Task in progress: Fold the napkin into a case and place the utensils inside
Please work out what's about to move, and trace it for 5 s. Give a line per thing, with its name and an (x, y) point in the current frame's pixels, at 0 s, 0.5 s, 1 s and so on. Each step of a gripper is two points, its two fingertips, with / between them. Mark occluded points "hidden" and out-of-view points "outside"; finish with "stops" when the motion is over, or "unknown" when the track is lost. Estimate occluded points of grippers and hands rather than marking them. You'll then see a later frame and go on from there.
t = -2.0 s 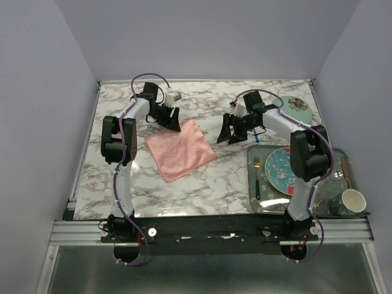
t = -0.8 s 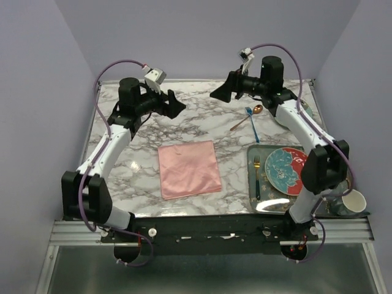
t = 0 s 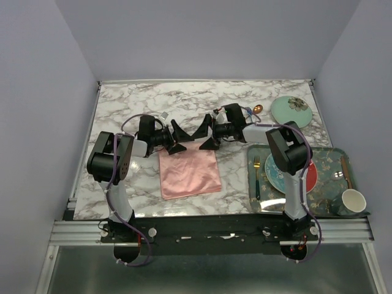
robot's left gripper: (186, 147)/(193, 138) (175, 146)/(180, 136) (164, 149)/(170, 139) (189, 129)/(197, 123) (208, 134)/(214, 126) (206, 135)/(213, 125) (206, 134)/(213, 124) (214, 138)/(221, 129) (209, 134)/(216, 125) (201, 131)/(208, 122) (197, 143)/(204, 133)
robot's right gripper: (191, 139)/(199, 148) (192, 138)/(200, 149) (187, 132)/(197, 138) (193, 142)/(201, 149) (199, 158)/(208, 168) (202, 159)/(210, 169) (208, 165)/(216, 175) (209, 161)/(218, 169) (209, 163)/(218, 173) stops

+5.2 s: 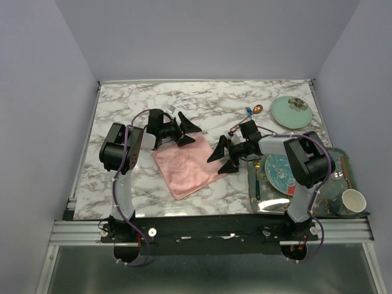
robot's left gripper: (194, 139)/(200, 129) (183, 129)/(190, 121) (182, 150)/(188, 141) (174, 143)/(179, 133) (156, 134)/(167, 133) (174, 166)/(175, 170) (178, 194)/(177, 198) (182, 191)/(181, 195) (184, 187)/(183, 190) (187, 174)/(187, 174) (193, 143)/(193, 143)
robot's right gripper: (208, 162)/(218, 173) (208, 162)/(218, 172) (208, 162)/(218, 172) (208, 161)/(218, 172) (209, 159)/(220, 166) (211, 155)/(220, 157) (214, 156)/(223, 157) (215, 155)/(224, 156) stops

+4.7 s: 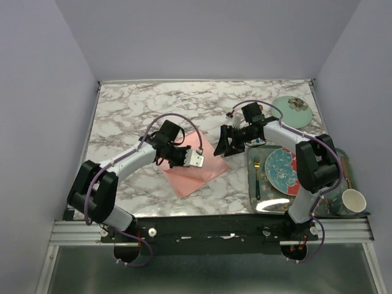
robot's left gripper: (190, 165)/(190, 165) (195, 139)/(195, 139) (196, 133)/(196, 133) (196, 131)/(196, 132) (184, 113)/(188, 122) (180, 147)/(184, 147) (184, 146)/(187, 144) (181, 149)/(184, 147) (176, 153)/(179, 150) (172, 153)/(174, 150) (161, 145)/(164, 141)
robot's right gripper: (215, 154)/(224, 155) (214, 152)/(223, 153) (215, 152)/(222, 153) (215, 151)/(223, 151) (216, 149)/(223, 149) (202, 154)/(207, 154) (190, 159)/(195, 162) (188, 161)/(193, 166) (194, 162)/(199, 167) (202, 163)/(206, 169) (198, 158)/(202, 164)

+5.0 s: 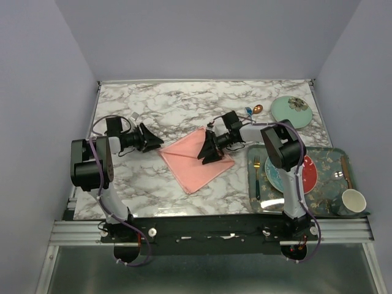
pink cloth napkin: (197, 159) (197, 159) (197, 159) (197, 159) (197, 159) (196, 159) (196, 160) (195, 164) (194, 167) stops
robot's left gripper: (161, 145)/(164, 141) (182, 141)/(185, 139) (200, 153)/(202, 150) (191, 153)/(197, 145) (181, 146)/(186, 138) (174, 149)/(178, 142) (169, 138)/(175, 135) (172, 149)/(176, 149) (166, 164)/(170, 165) (166, 162)/(170, 163) (166, 160)/(171, 161)
robot's right gripper: (198, 158)/(202, 164) (197, 155)/(202, 160) (208, 158)/(213, 163) (212, 154)/(218, 161) (214, 155)/(220, 162) (215, 157)/(220, 162) (215, 145)/(219, 148) (226, 147)/(233, 148) (229, 152)/(236, 153) (223, 154)/(230, 157) (221, 154)/(225, 156)

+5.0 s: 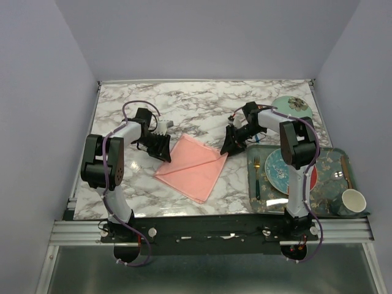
pink cloth napkin: (192, 167) (192, 167) (191, 166) (191, 166) (191, 167) (193, 169) (193, 169) (194, 169) (195, 168) (195, 167) (194, 146)
robot's left gripper: (166, 160)/(171, 161) (164, 142)/(173, 145) (177, 123)/(182, 128) (178, 131)/(183, 137) (181, 134)/(183, 137) (182, 137)/(183, 139) (181, 131)/(185, 136) (183, 135)/(186, 139) (182, 137)/(183, 138) (182, 138)/(182, 138) (178, 117)/(178, 117)
robot's right gripper: (221, 154)/(225, 156) (222, 154)/(222, 154) (220, 151)/(220, 151) (221, 152)/(221, 152) (221, 152)/(221, 152) (222, 152)/(222, 152) (224, 153)/(224, 153) (224, 151)/(224, 151) (224, 149)/(224, 149) (224, 147)/(224, 147) (223, 129)/(223, 129)

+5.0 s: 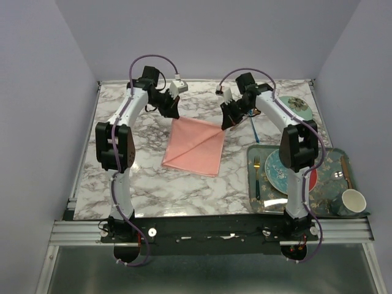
pink cloth napkin: (194, 146) (195, 100) (194, 124) (194, 113) (192, 90) (191, 112) (188, 136) (187, 144) (188, 147) (189, 150) (189, 152)
robot's left gripper: (178, 117)/(178, 117) (171, 83)/(171, 83) (170, 125)/(170, 125) (169, 110)/(169, 110) (167, 71)/(167, 71) (169, 110)/(169, 110) (167, 152)/(167, 152) (164, 165)/(165, 179) (167, 163)/(167, 164) (168, 167)/(168, 167) (165, 167)/(166, 169)
robot's right gripper: (223, 129)/(223, 129) (221, 88)/(221, 88) (217, 127)/(217, 127) (217, 104)/(217, 104) (216, 75)/(216, 75) (216, 112)/(216, 112) (212, 148)/(212, 148) (217, 173)/(215, 159) (213, 155)/(214, 150) (212, 166)/(214, 164) (215, 166)/(218, 163)

